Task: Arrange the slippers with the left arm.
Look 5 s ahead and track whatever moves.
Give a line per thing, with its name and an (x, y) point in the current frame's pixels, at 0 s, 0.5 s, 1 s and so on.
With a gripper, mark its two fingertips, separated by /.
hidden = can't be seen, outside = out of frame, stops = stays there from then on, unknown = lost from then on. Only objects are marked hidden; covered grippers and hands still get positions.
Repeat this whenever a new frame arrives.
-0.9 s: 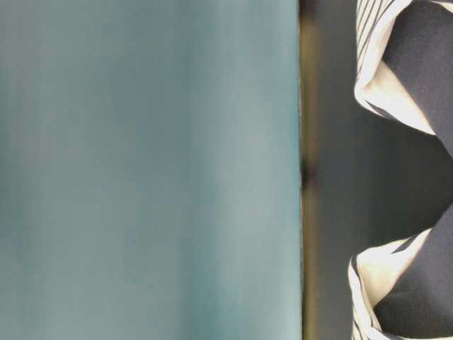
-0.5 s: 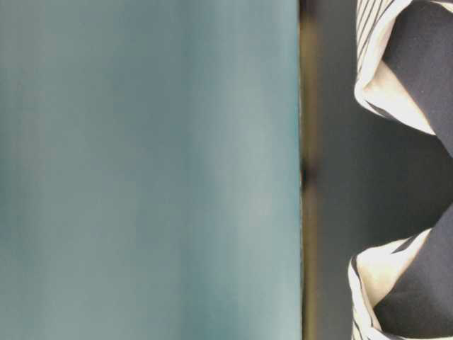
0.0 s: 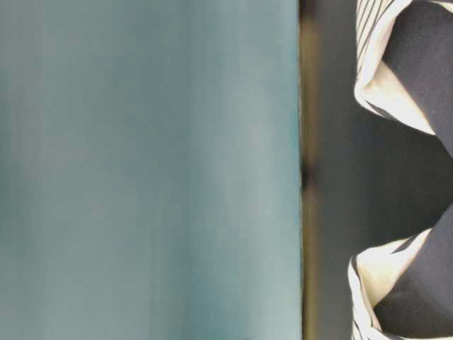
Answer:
striped navy slipper: (412, 285) (412, 285) (412, 285) (406, 296) (341, 284) (328, 260) (372, 251) (397, 248) (400, 239) (401, 233) (401, 233)
black robot gripper: outside outside (398, 308)/(375, 316) (379, 309)/(367, 313) (316, 277)/(312, 277) (308, 240)/(304, 240) (340, 230)/(336, 231) (359, 230)/(354, 231) (370, 229)/(360, 230) (362, 195)/(338, 189) (327, 110)/(273, 85)

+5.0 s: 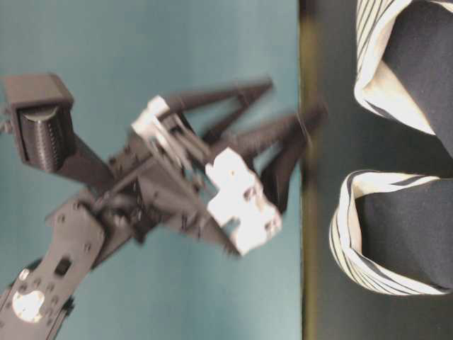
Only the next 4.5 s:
striped navy slipper: (401, 233) (401, 233) (401, 234) (400, 238) (400, 238) (400, 239) (400, 246) (400, 250) stops
striped navy slipper: (413, 65) (414, 65) (388, 67) (288, 78) (303, 105) (338, 130) (374, 135) (398, 137) (407, 134) (412, 133)
black robot gripper: (326, 108)/(272, 84) (392, 46)/(337, 24) (374, 44)/(358, 37) (279, 63)/(275, 61) (293, 109)/(290, 110) (329, 137)/(326, 139) (353, 138)/(349, 140) (372, 137)/(368, 139) (384, 134)/(379, 136) (391, 132)/(386, 135)

